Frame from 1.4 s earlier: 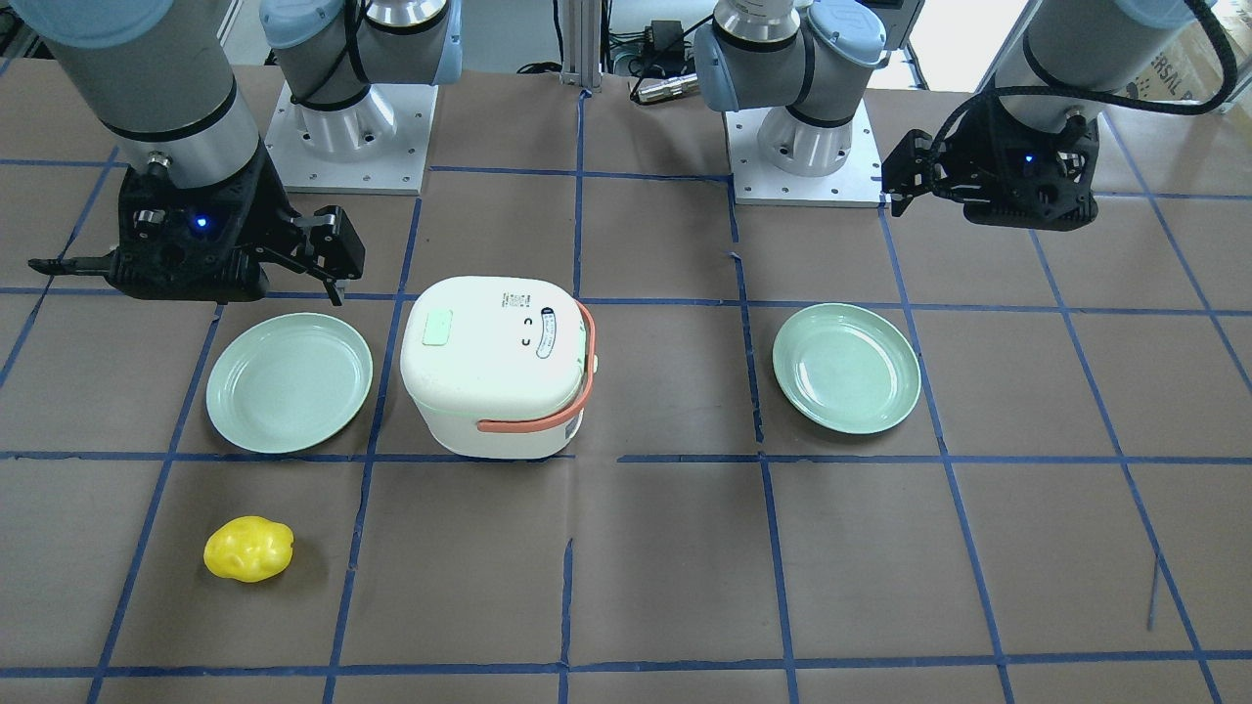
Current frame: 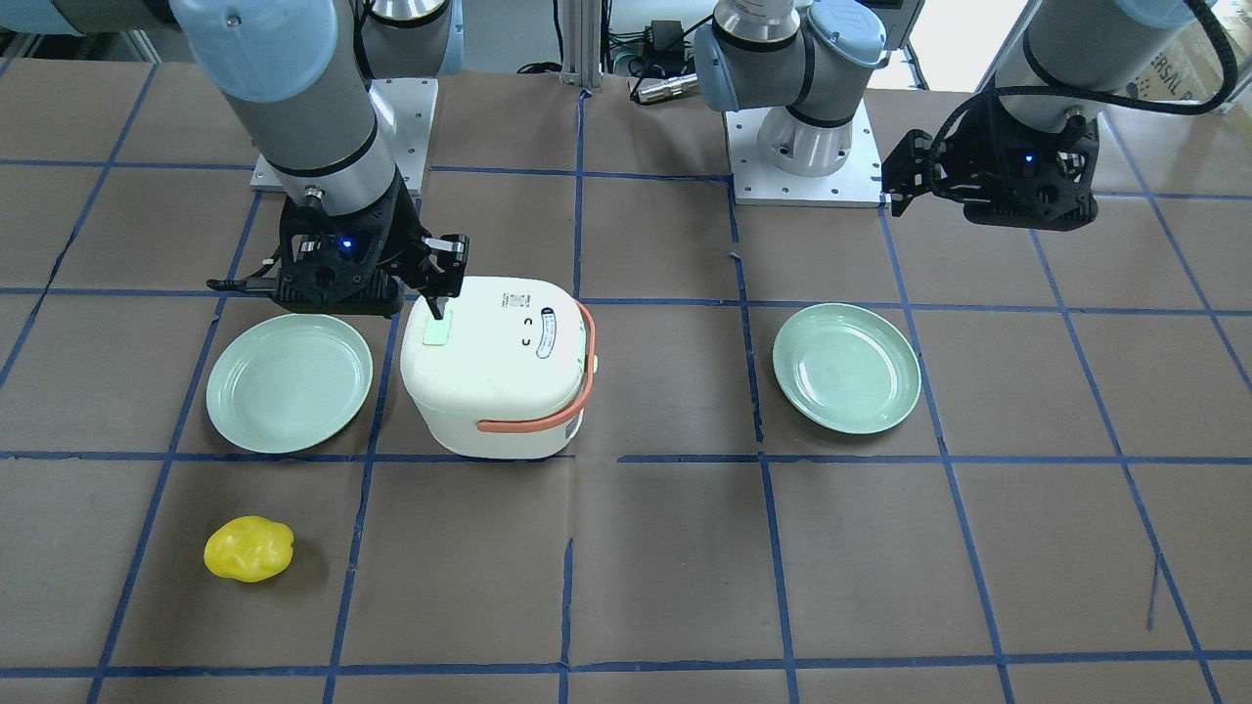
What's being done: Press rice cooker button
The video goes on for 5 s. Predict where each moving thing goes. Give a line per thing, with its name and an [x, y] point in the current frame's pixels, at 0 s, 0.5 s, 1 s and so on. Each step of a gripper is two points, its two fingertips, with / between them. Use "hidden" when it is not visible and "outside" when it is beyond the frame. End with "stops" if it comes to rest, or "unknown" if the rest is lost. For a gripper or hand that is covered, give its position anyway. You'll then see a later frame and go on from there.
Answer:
robot's right gripper: [442, 308]/[385, 308] [430, 342]/[425, 342] [432, 350]/[431, 350] [433, 349]/[431, 349] [430, 335]/[429, 335] [438, 328]/[437, 328] [436, 334]/[434, 334] [435, 332]/[431, 332] [433, 296]/[402, 293] [408, 289]/[306, 282] [375, 298]/[271, 292]

